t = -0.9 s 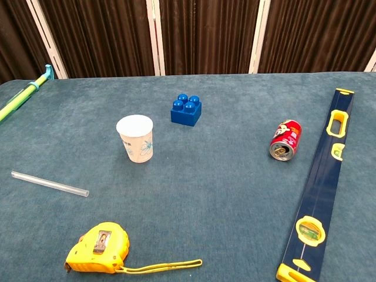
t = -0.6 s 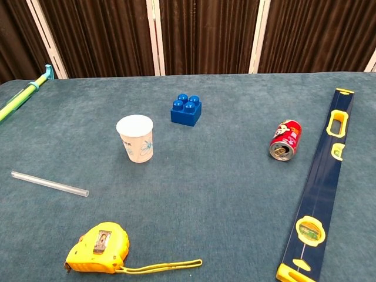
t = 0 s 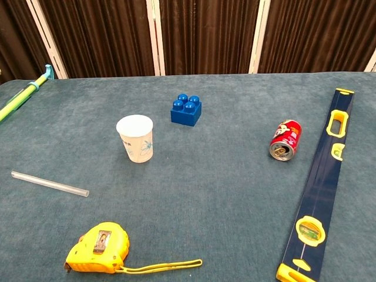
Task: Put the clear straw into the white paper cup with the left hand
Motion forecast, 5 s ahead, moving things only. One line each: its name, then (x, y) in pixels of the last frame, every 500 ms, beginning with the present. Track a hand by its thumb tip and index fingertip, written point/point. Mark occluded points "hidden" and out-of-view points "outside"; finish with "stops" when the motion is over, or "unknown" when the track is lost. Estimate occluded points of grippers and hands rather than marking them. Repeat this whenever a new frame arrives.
clear plastic straw: (50, 184) (50, 184) (50, 184) (50, 184) (50, 184) (50, 183) (56, 163) (80, 116) (115, 62) (128, 75) (139, 102)
left robot hand: outside (0, 164)/(7, 138) (24, 180)/(36, 166) (41, 187)/(51, 175) (51, 190)/(58, 180) (54, 187)/(59, 183) (62, 169)/(67, 165) (82, 119)/(86, 114) (115, 63)/(117, 56) (127, 73)/(129, 67) (129, 92)/(133, 85)

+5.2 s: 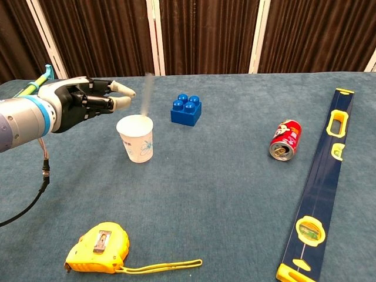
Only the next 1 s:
clear plastic straw: (144, 115) (151, 120) (151, 120)
left robot hand: (130, 101)/(135, 94) (117, 102)/(123, 86) (56, 134)/(81, 84)

